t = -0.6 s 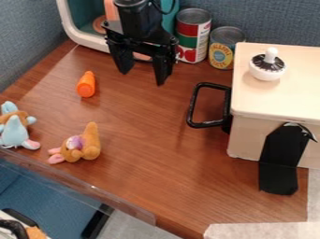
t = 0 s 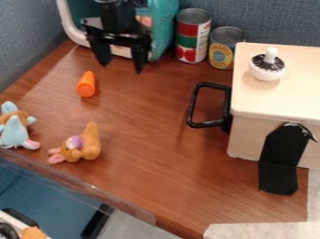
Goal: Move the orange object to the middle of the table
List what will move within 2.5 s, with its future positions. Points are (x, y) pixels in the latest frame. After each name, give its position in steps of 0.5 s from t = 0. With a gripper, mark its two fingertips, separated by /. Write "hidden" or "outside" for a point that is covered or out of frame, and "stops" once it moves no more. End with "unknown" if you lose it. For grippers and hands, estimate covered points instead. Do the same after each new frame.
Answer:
orange toy carrot: (86, 84) (86, 84) (88, 84) (95, 83) (122, 86) (158, 100)
robot gripper: (104, 66)/(138, 73) (87, 71)/(119, 75) (79, 79)/(106, 81) (87, 88)/(108, 90) (113, 89)/(134, 92) (149, 103)/(169, 108)

